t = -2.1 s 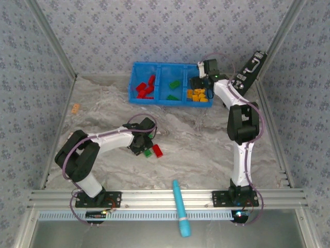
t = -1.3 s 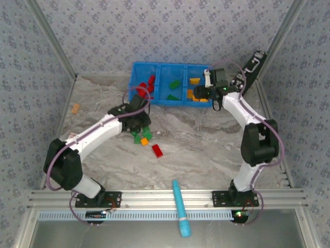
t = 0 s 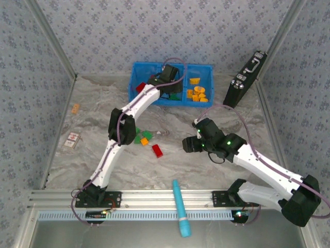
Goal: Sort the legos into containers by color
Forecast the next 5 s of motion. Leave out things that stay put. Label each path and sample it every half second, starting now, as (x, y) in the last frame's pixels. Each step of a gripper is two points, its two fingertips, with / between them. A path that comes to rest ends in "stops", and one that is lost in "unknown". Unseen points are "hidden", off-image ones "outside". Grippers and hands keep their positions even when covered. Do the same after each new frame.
red rectangular lego: (157, 151) (157, 151) (157, 151) (157, 151) (158, 151) (154, 153) hidden (146, 86) stops
robot's left gripper: (170, 88)/(179, 87) (160, 97)/(170, 97) (153, 138)/(164, 136) (148, 147)/(161, 143) (151, 154)/(162, 150) (151, 154)/(156, 152) (133, 98)/(138, 96) (147, 74)/(151, 73) (153, 77)/(157, 75) (148, 80)/(155, 77) (146, 80)/(155, 76)
robot's right gripper: (186, 143)/(199, 140) (193, 135)/(206, 132) (195, 118)/(210, 116) (193, 116)/(209, 114) (193, 116)/(209, 114) (194, 115)/(209, 113) (174, 125)/(186, 118) (144, 134)/(154, 123) (142, 138)/(152, 128) stops

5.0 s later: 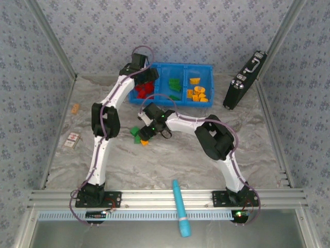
green lego brick: (147, 135) (150, 134) (158, 125) (168, 115) hidden hidden hidden hidden (166, 97) stops
robot's left gripper: (146, 80)/(155, 76) (137, 72)/(148, 69) (117, 95)/(130, 93) (113, 126)/(125, 122) (122, 134)/(131, 127) (128, 136)/(138, 129) (130, 135)/(139, 129) (130, 135)/(139, 129) (128, 132)/(139, 126) (129, 131)/(136, 127) (130, 129)/(135, 127)
robot's right gripper: (143, 136)/(152, 129) (146, 132)/(151, 129) (156, 127)/(160, 125) (164, 99)/(168, 97) (165, 93)/(169, 92) (163, 94)/(172, 90) (162, 86)/(173, 81) (167, 88)/(179, 82) (167, 91)/(179, 84) (169, 91)/(180, 85) (170, 92)/(182, 87)

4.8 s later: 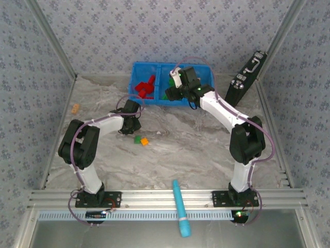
robot's left gripper: (130, 130)/(135, 127) (135, 106)/(140, 104) (158, 78)/(163, 76) (170, 83)/(176, 82) (167, 86)/(177, 84) (146, 60)/(159, 59) (116, 80)/(131, 77) (100, 93)/(116, 90) (93, 118)/(109, 113) (103, 135)/(117, 130) (118, 141)/(131, 138)
robot's right gripper: (169, 92)/(181, 86) (176, 102)/(188, 97) (172, 136)/(184, 131) (159, 143)/(170, 136) (150, 150)/(160, 142) (142, 148)/(151, 139) (141, 146)/(150, 138) (144, 143)/(150, 137) (152, 138)/(156, 134) (176, 107)/(182, 104) (192, 91)/(198, 89)

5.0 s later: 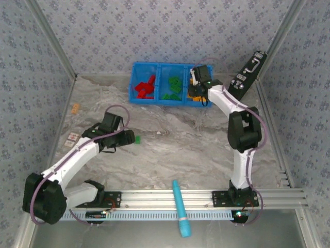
small green square lego: (137, 139) hidden hidden hidden hidden hidden hidden hidden (170, 98) stops
robot's left gripper: (117, 141)/(131, 138) (130, 140)/(144, 140) (132, 140)/(144, 141) (134, 140)/(144, 141) (138, 140)/(143, 140) (145, 124)/(149, 125) (163, 91)/(167, 92) (168, 89)/(174, 91) (159, 87)/(168, 90) (105, 96)/(121, 99) (83, 129)/(103, 126)
robot's right gripper: (192, 91)/(198, 89) (190, 87)/(199, 85) (191, 88)/(202, 85) (194, 84)/(206, 82) (195, 86)/(207, 83) (202, 97)/(214, 95) (202, 119)/(216, 119) (202, 132)/(217, 133) (206, 132)/(222, 133) (207, 116)/(223, 116) (203, 112)/(222, 110)

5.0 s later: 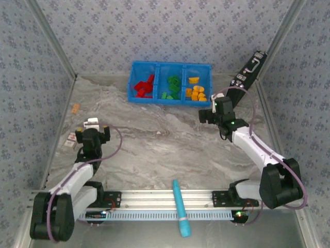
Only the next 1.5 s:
robot's left gripper: (83, 129)/(103, 126) (96, 122)/(114, 121) (94, 118)/(111, 117) (94, 118)/(112, 117)
robot's right gripper: (203, 112)/(222, 110) (204, 117)/(223, 112) (218, 128)/(236, 127) (219, 118)/(236, 118)

